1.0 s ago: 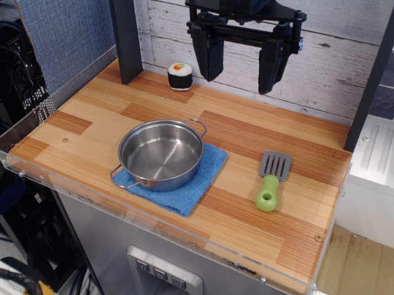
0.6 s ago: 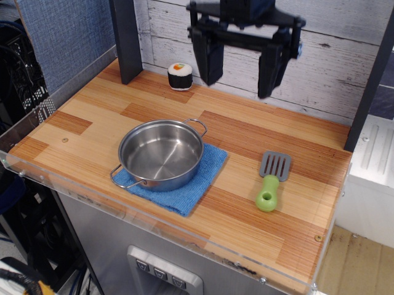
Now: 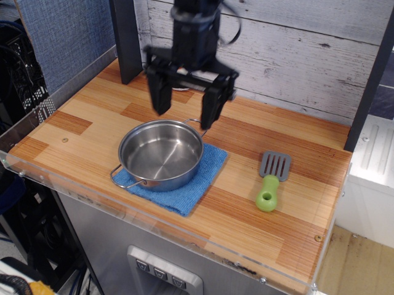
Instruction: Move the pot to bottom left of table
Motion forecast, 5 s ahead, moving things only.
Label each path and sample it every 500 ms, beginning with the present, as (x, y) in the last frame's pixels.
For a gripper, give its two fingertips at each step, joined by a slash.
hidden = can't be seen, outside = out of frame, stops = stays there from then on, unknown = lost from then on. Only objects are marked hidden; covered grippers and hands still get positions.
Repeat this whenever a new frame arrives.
silver metal pot: (161, 155) (161, 156) (160, 158) (160, 159) (139, 146) (113, 128) (91, 119) (75, 123) (59, 127) (60, 134) (66, 141)
black robot gripper: (161, 114)/(206, 128) (162, 158)/(201, 174) (173, 166)/(198, 176) (184, 174)/(195, 178) (159, 148)/(166, 151) (124, 114)/(130, 117) (97, 96)/(103, 98) (82, 100)/(89, 102) (67, 104)/(74, 107) (83, 124)/(91, 126) (97, 146)/(104, 147)

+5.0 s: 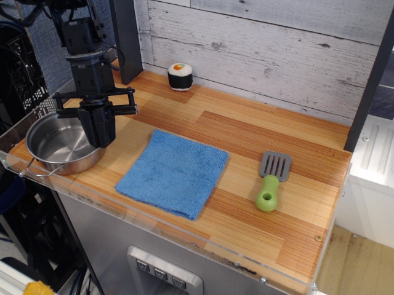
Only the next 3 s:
silver metal pot: (66, 141) (72, 137) (78, 142) stops
black robot gripper: (97, 146)/(104, 147) (99, 152)/(114, 153) (71, 101)/(114, 102) (93, 70)/(139, 74) (108, 50)/(156, 58) (115, 51)/(160, 58) (121, 51)/(164, 59)

